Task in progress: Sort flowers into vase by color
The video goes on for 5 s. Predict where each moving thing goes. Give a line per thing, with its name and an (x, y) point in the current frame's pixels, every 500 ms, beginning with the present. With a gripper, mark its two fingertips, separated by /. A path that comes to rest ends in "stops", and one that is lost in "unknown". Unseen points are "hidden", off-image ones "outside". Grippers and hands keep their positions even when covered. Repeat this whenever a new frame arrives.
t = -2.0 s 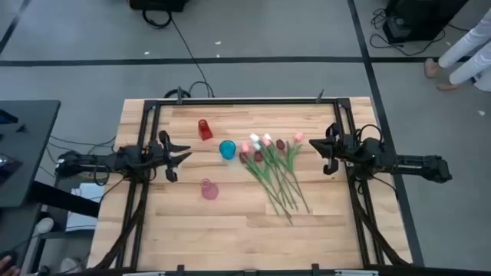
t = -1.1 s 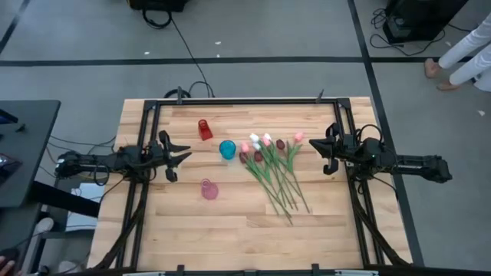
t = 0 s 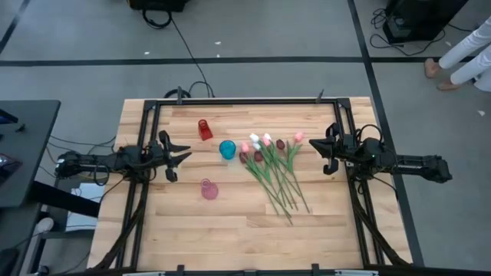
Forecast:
dark red tulip: (291, 167) (291, 167) (291, 167) (291, 167) (291, 167) (291, 167) (291, 167) (292, 166) (294, 165) (295, 163) (276, 155)
pink tulip: (291, 157) (291, 157) (291, 157) (291, 157) (291, 157) (291, 157) (291, 157) (290, 157) (290, 157) (289, 156) (279, 157)
robot's left gripper: (190, 148)/(191, 153) (190, 148)/(191, 153) (186, 143)/(187, 148) (184, 142)/(185, 147) (183, 140)/(183, 145) (183, 141)/(183, 146) (184, 141)/(184, 146) (184, 141)/(184, 146) (184, 141)/(184, 146) (183, 143)/(183, 148) (185, 148)/(184, 153)
robot's right gripper: (309, 141)/(309, 141) (309, 141)/(309, 141) (322, 132)/(322, 131) (307, 132)/(307, 132) (290, 155)/(293, 153) (286, 165)/(292, 163) (296, 176)/(301, 173) (293, 176)/(298, 174) (293, 178)/(296, 176) (300, 172)/(300, 172) (269, 154)/(269, 154)

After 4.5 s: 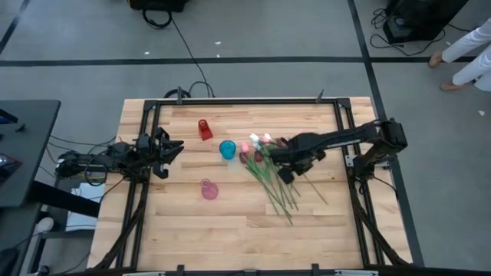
dark red tulip: (295, 163) (276, 155) (256, 146) (240, 135) (224, 121) (209, 108) (203, 101) (197, 94) (199, 97) (206, 114) (213, 113)
pink tulip: (289, 156) (279, 157) (269, 158) (265, 159) stops
robot's left gripper: (183, 143)/(183, 148) (185, 148)/(184, 153) (187, 152)/(186, 157) (187, 155)/(186, 160) (183, 152)/(182, 157) (182, 143)/(182, 148) stops
robot's right gripper: (300, 172)/(300, 172) (269, 154)/(269, 154) (261, 166)/(261, 166) (255, 145)/(255, 145) (221, 150)/(221, 150) (208, 118)/(208, 118) (200, 106)/(201, 106) (197, 103)/(197, 102) (199, 108)/(200, 106) (204, 121)/(206, 114) (226, 134)/(229, 124)

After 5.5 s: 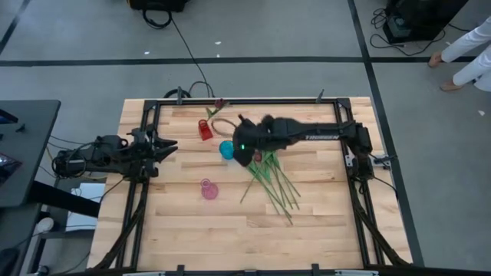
pink tulip: (257, 171) (257, 171) (257, 171) (258, 171) (259, 171) (255, 159) (226, 159) (211, 156) (202, 151) (198, 154) (196, 158)
pink tulip: (264, 160) (264, 160) (264, 160) (264, 161) (265, 162) (274, 152) stops
pink tulip: (276, 165) (276, 165) (276, 165) (276, 165) (275, 165) (268, 167) (263, 169) stops
robot's right gripper: (245, 145)/(253, 137) (256, 166)/(265, 163) (256, 166)/(264, 165) (258, 164)/(264, 163) (261, 166)/(265, 165) (258, 163)/(259, 163) (236, 166)/(236, 165) (203, 159)/(203, 157) (200, 160)/(200, 159) (199, 162)/(199, 160) (197, 169)/(197, 167)

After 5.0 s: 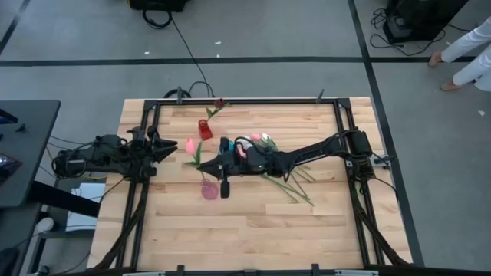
pink tulip: (196, 158) (202, 168) stops
pink tulip: (275, 150) (275, 150) (275, 150) (275, 150) (275, 150) (275, 151) (274, 149) (270, 146) (255, 146) (231, 146) (215, 141)
white tulip: (270, 155) (270, 155) (270, 155) (270, 155) (270, 154) (269, 154) (268, 152) (264, 149) (250, 147) (227, 145) (210, 140)
robot's left gripper: (177, 143)/(177, 148) (177, 143)/(177, 148) (177, 143)/(177, 148) (177, 144)/(177, 148) (177, 144)/(177, 148) (177, 143)/(177, 148) (177, 143)/(177, 148) (177, 143)/(177, 148) (177, 144)/(177, 148) (184, 145)/(185, 150) (197, 148)/(197, 153)
robot's right gripper: (197, 169)/(197, 167) (206, 176)/(207, 167) (237, 169)/(239, 160) (278, 157)/(281, 152) (283, 158)/(286, 154) (279, 159)/(281, 155) (284, 158)/(285, 156) (280, 154)/(281, 153) (271, 156)/(271, 155) (234, 159)/(234, 158) (214, 157)/(215, 156)

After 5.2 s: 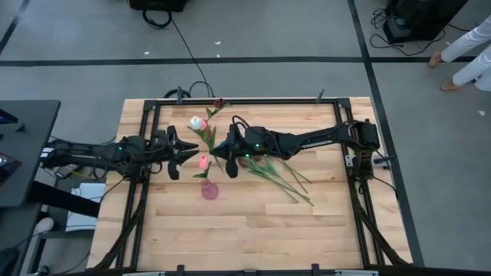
pink tulip: (210, 139) (210, 133) (210, 131) (210, 130) (210, 131) (207, 133) (202, 135) (201, 135) (203, 133) (206, 131) (208, 130)
robot's left gripper: (198, 145)/(199, 150) (200, 138)/(201, 142) (205, 134)/(206, 139) (213, 132)/(214, 137) (210, 132)/(211, 137) (208, 136)/(208, 137) (205, 140)/(205, 140) (203, 145)/(203, 146) (197, 150)/(197, 151) (202, 135)/(202, 136) (210, 131)/(210, 132)
robot's right gripper: (210, 153)/(210, 151) (208, 147)/(208, 146) (208, 144)/(209, 143) (209, 143)/(210, 142) (210, 145)/(211, 144) (211, 145)/(211, 144) (210, 145)/(211, 143) (211, 144)/(212, 140) (230, 149)/(231, 145) (216, 149)/(218, 142) (213, 143)/(215, 136)

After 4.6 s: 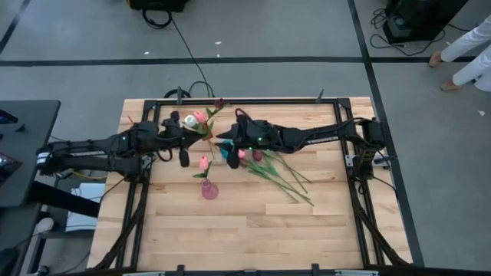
pink tulip: (206, 130) (208, 130) (210, 130) (209, 130) (210, 126) (211, 129) (209, 132) (208, 136) (207, 168) (206, 192) (202, 195)
white tulip: (199, 132) (200, 131) (202, 130) (200, 134) (200, 133) (203, 140) (196, 169) (188, 198) (185, 209) stops
robot's left gripper: (205, 134)/(205, 134) (210, 130)/(210, 131) (210, 131)/(211, 132) (211, 135)/(211, 138) (207, 137)/(208, 139) (205, 133)/(206, 138) (198, 133)/(199, 139) (180, 132)/(181, 137) (176, 136)/(176, 141) stops
robot's right gripper: (214, 145)/(216, 138) (214, 142)/(216, 135) (214, 138)/(215, 134) (215, 136)/(215, 135) (216, 137)/(216, 137) (216, 140)/(217, 140) (218, 137)/(218, 137) (214, 142)/(214, 142) (211, 176)/(211, 175) (203, 196)/(203, 195) (200, 192)/(200, 191)

